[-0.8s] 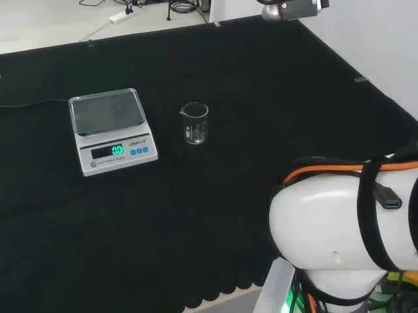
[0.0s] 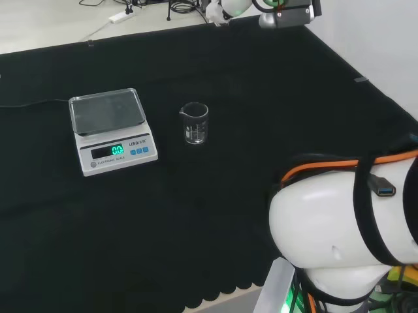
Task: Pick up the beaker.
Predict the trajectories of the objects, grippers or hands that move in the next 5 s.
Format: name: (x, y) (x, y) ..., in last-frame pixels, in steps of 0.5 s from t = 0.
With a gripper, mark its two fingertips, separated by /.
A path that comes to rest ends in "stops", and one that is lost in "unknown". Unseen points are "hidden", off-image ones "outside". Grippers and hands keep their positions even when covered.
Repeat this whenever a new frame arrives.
robot gripper with white fingers: (214, 18)/(224, 0) (211, 36)/(218, 0) (201, 61)/(204, 12) (187, 84)/(189, 42) (185, 100)/(185, 59) (184, 115)/(181, 76) (183, 127)/(180, 88) (184, 133)/(179, 96) (187, 136)/(178, 100) (189, 137)/(181, 107) (190, 136)/(183, 113)

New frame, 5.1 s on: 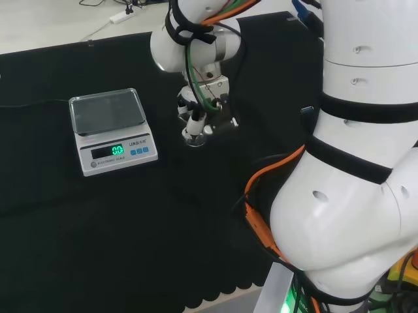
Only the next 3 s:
clear glass beaker: (194, 126) (193, 126) (193, 118) (189, 107) (176, 97) (160, 88) (145, 80)
robot gripper with white fingers: (189, 136)/(184, 113) (189, 136)/(183, 113) (189, 128)/(183, 105) (185, 117)/(179, 93) (171, 108)/(165, 83) (156, 99)/(149, 74) (141, 90)/(133, 65)

